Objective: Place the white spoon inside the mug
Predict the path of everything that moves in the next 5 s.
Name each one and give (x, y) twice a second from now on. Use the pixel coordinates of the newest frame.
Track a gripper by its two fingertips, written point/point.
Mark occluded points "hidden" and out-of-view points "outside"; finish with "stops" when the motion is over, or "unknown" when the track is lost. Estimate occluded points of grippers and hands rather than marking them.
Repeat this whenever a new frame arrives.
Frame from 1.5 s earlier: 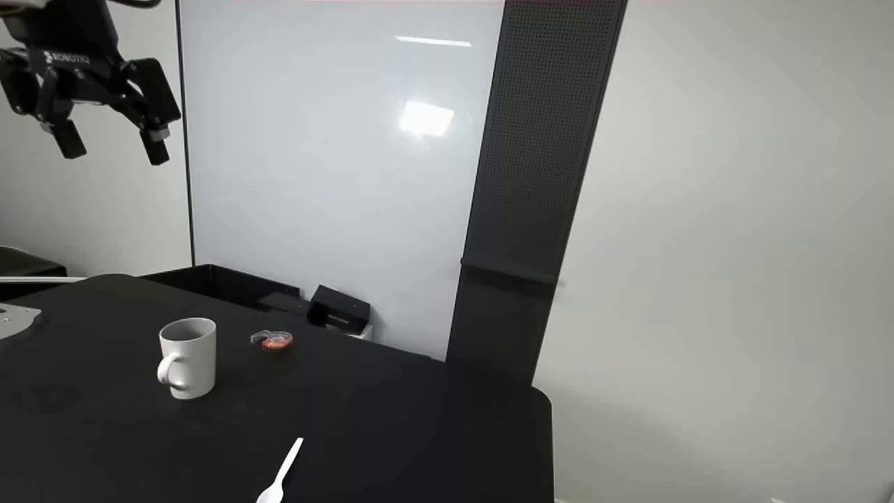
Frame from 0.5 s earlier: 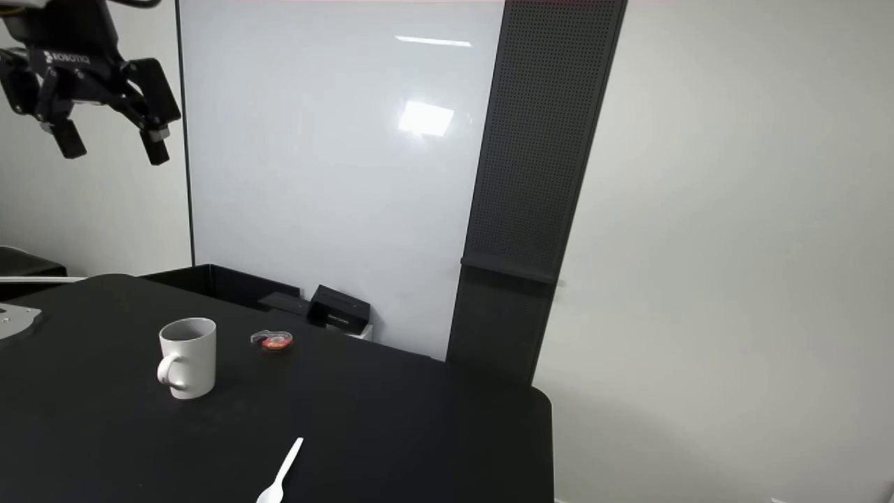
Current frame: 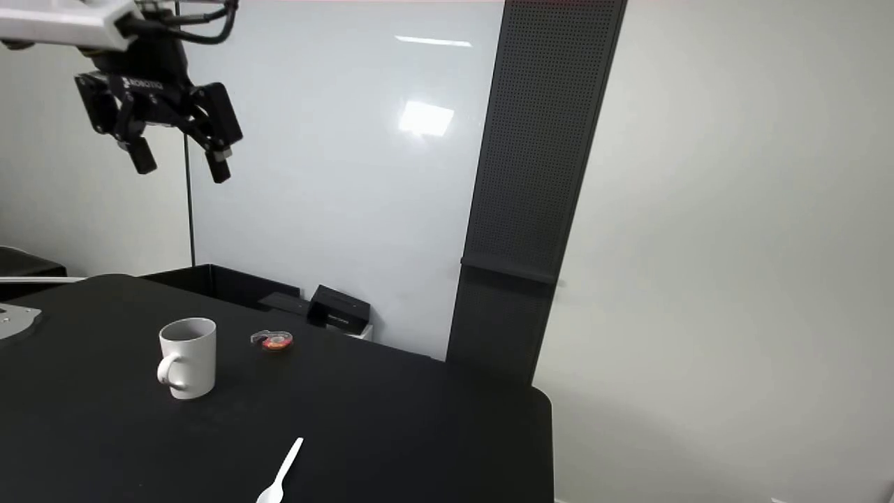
black two-finger gripper: (148, 172)/(221, 182) (200, 213)/(268, 224) (253, 253)/(316, 267) (276, 291)/(340, 303) (267, 317)/(331, 327) (260, 327)/(323, 337) (259, 344)/(320, 355) (257, 374)/(318, 386) (256, 404)/(316, 416) (255, 425)/(315, 438) (253, 445)/(314, 458)

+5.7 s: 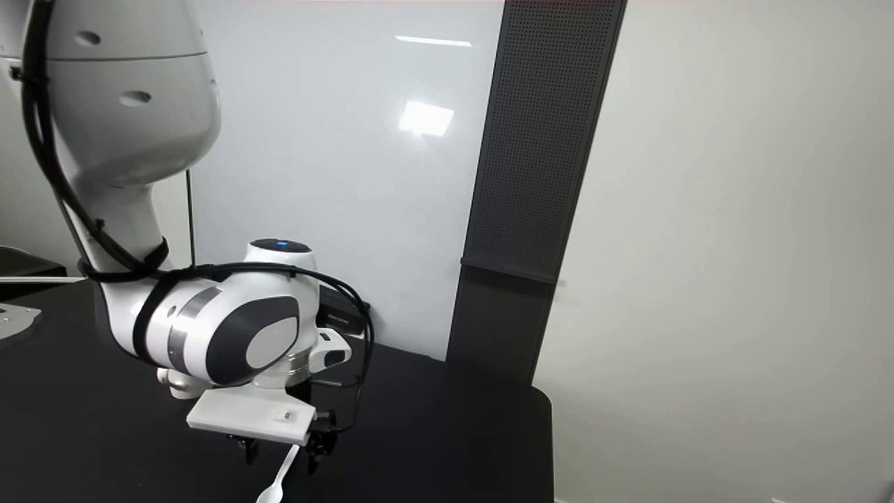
white plastic spoon: (279, 476) (279, 476) (281, 476) (298, 464) (297, 426) (286, 376) (219, 328) (188, 300) (179, 292) (172, 291) (173, 317)
black two-finger gripper: (250, 462)/(310, 474) (255, 478)/(301, 486) (274, 482)/(286, 485) (291, 468)/(301, 471) (292, 429)/(300, 433) (283, 378)/(289, 383) (215, 330)/(218, 336) (182, 301)/(185, 305) (171, 290)/(174, 296) (163, 289)/(166, 295) (160, 306)/(163, 312)

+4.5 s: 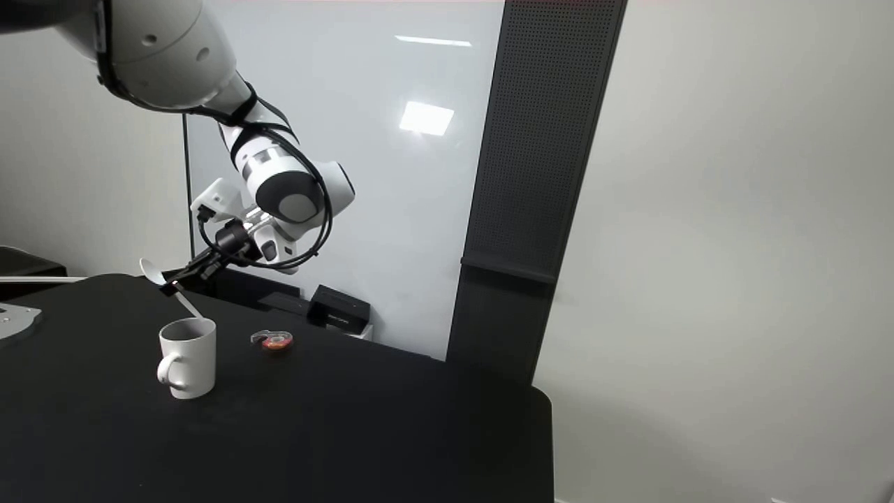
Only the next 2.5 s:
white plastic spoon: (172, 289) (173, 315) (174, 339) (179, 346) (183, 354) (186, 358)
black two-finger gripper: (163, 288)/(166, 293) (160, 305)/(163, 311) (162, 317)/(166, 323) (195, 291)/(205, 305) (227, 266)/(244, 288) (244, 253)/(265, 278)

